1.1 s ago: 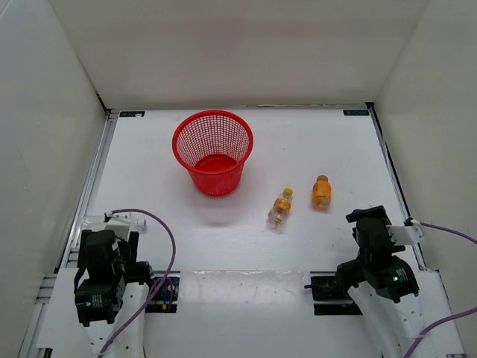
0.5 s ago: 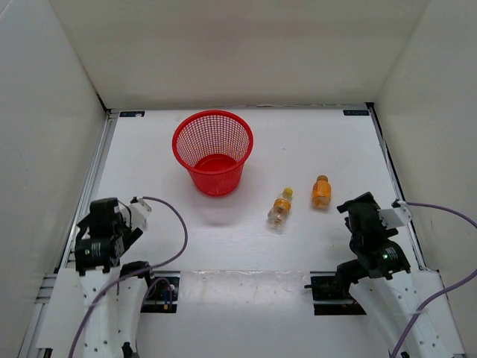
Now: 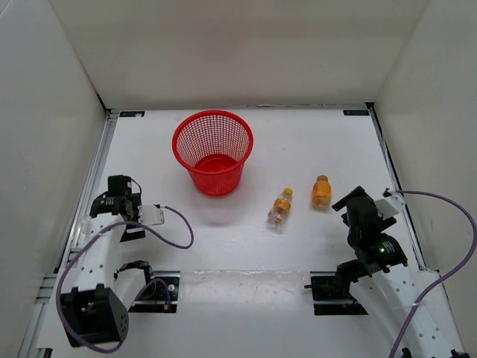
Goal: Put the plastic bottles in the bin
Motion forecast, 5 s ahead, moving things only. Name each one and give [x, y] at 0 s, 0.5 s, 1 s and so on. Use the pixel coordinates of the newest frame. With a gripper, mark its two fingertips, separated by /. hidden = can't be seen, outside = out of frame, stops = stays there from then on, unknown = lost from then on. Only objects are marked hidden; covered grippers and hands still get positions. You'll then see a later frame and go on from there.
clear bottle with white cap: [113, 224] [113, 224] hidden hidden [151, 115] [227, 112] [217, 158] [221, 162] stops
orange juice bottle: [321, 192] [321, 192] [321, 192] [321, 192] [321, 192] [321, 192] [321, 192] [320, 191] [320, 186] [260, 111] [211, 164]
robot's left gripper: [113, 210]/[115, 236] [114, 206]/[117, 229] [118, 217]/[122, 230] [116, 158]/[128, 170] [132, 66]/[152, 81] [227, 97]/[238, 112] [216, 129]/[232, 148] [201, 110]/[221, 130] [104, 120]/[137, 133] [93, 187]/[124, 189] [105, 199]/[134, 197]
robot's right gripper: [344, 199]/[365, 218] [338, 199]/[360, 216] [337, 199]/[360, 215] [336, 197]/[359, 214] [329, 199]/[352, 214] [309, 201]/[332, 213] [311, 186]/[334, 197] [307, 187]/[330, 196] [312, 188]/[327, 194] [246, 110]/[263, 109] [202, 143]/[226, 139]

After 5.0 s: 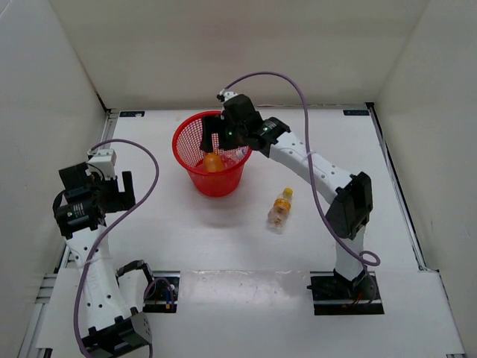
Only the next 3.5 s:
orange juice bottle: [212, 163] [201, 168] [201, 168] [201, 168] [201, 168] [202, 168] [205, 173] [206, 175]
clear bottle with yellow cap and orange label: [280, 208] [280, 208] [282, 208] [284, 178] [255, 104] [219, 146] [205, 152] [203, 150]
robot's right gripper: [202, 146]/[225, 142] [274, 153]/[299, 162] [273, 206]/[296, 214] [277, 196]/[292, 201] [230, 78]/[246, 80] [204, 139]/[227, 137] [283, 121]/[311, 123] [345, 191]/[370, 207]

